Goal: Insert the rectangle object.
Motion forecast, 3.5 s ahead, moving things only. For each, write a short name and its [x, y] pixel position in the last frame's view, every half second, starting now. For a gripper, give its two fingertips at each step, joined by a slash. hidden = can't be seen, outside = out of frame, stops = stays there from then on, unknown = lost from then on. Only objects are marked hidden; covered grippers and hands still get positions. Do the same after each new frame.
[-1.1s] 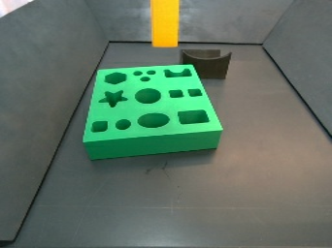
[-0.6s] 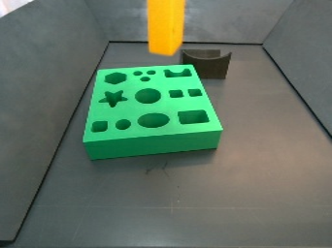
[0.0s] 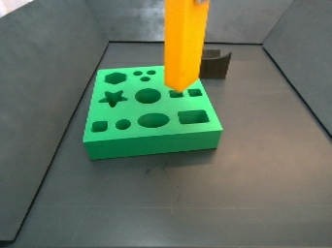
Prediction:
orange rectangular block: [185, 37] [184, 47] [189, 56] [196, 68] [199, 75] [202, 81] [203, 96] [200, 102]
gripper: [203, 2]/outside [195, 34]/[178, 25] [195, 44]/[186, 34] [199, 55]/[191, 43] [204, 67]/[198, 55] [207, 70]/[200, 58] [207, 91]/[201, 78] [205, 96]/[199, 83]

